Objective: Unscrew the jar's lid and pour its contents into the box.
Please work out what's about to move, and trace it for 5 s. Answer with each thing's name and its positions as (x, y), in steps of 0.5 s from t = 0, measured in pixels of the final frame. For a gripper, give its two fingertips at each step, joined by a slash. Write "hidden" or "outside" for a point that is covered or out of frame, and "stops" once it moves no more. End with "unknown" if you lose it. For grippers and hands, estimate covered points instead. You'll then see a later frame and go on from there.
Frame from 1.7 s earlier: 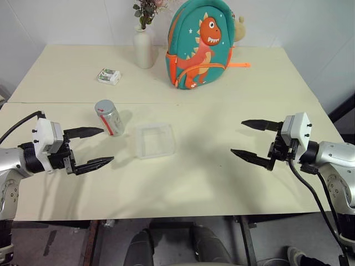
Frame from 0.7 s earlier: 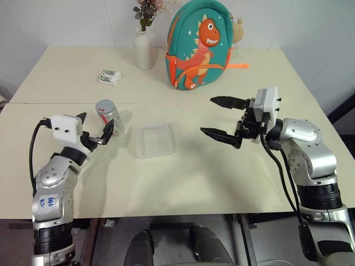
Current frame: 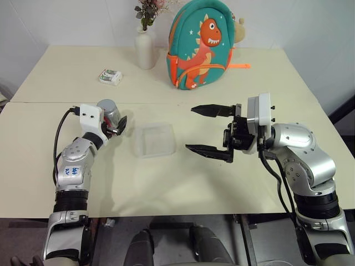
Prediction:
silver jar with red stripe: (111, 119) (127, 121) (144, 123) (155, 126) (160, 129) (161, 131) (166, 143) (163, 142) (161, 137) (162, 135) (162, 134)
round gray lid with red mark: (106, 107) (123, 108) (140, 109) (153, 111) (158, 115) (159, 116) (165, 129) (162, 128) (159, 124) (161, 122) (161, 121)
left gripper: (102, 110)/(126, 116) (123, 112)/(142, 122) (145, 114)/(157, 129) (160, 117)/(169, 134) (165, 121)/(174, 137) (166, 122)/(175, 138) (172, 134)/(178, 155) (172, 133)/(176, 155) (171, 129)/(173, 149) (170, 127)/(174, 146) (169, 126)/(174, 145)
right gripper: (191, 109)/(185, 145) (182, 106)/(172, 138) (173, 103)/(160, 132) (166, 100)/(151, 126) (162, 98)/(146, 123) (158, 104)/(146, 122) (156, 118)/(155, 140) (162, 115)/(163, 145) (161, 108)/(159, 141) (153, 103)/(145, 133) (169, 98)/(161, 126)

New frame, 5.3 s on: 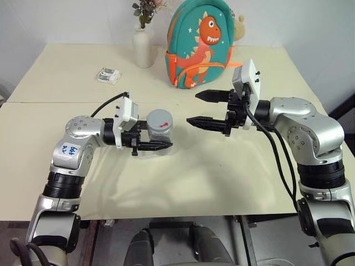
round gray lid with red mark: (159, 120) (161, 120) (161, 120) (160, 120) (160, 120) (160, 119) (159, 117) (160, 120) (161, 120) (161, 120) (161, 112)
right gripper: (195, 95)/(186, 120) (158, 97)/(150, 127) (161, 96)/(154, 124) (167, 94)/(161, 123) (160, 97)/(153, 125) (157, 102)/(148, 128) (173, 99)/(166, 125) (185, 100)/(179, 123) (163, 103)/(157, 128) (157, 109)/(151, 134) (158, 103)/(150, 122)

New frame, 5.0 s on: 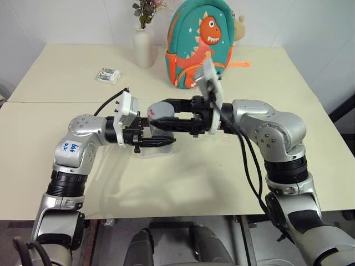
silver jar with red stripe: (162, 130) (160, 132) (146, 115) (143, 113) (114, 100) (114, 105) (126, 83) (147, 85) (143, 90) (118, 96) (93, 103)
round gray lid with red mark: (161, 112) (200, 98) (220, 145) (218, 151) (219, 151) (219, 151) (219, 151) (218, 151) stops
left gripper: (170, 122)/(176, 140) (168, 124)/(173, 142) (153, 109)/(162, 125) (149, 106)/(159, 121) (117, 94)/(130, 106) (110, 96)/(128, 110) (129, 87)/(131, 73) (154, 89)/(161, 78) (149, 94)/(156, 85) (118, 97)/(131, 92) (87, 101)/(106, 100)
right gripper: (158, 103)/(150, 122) (198, 90)/(188, 106) (221, 139)/(210, 149) (229, 125)/(215, 142) (216, 103)/(210, 133) (211, 101)/(205, 132) (209, 100)/(201, 129) (205, 96)/(196, 123) (205, 94)/(194, 120) (199, 98)/(190, 125) (194, 102)/(186, 130)

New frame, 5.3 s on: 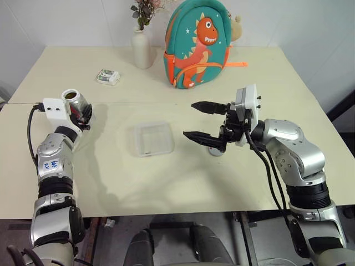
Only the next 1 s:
left gripper: (69, 103)/(90, 104) (63, 116)/(90, 119) (54, 127)/(85, 131)

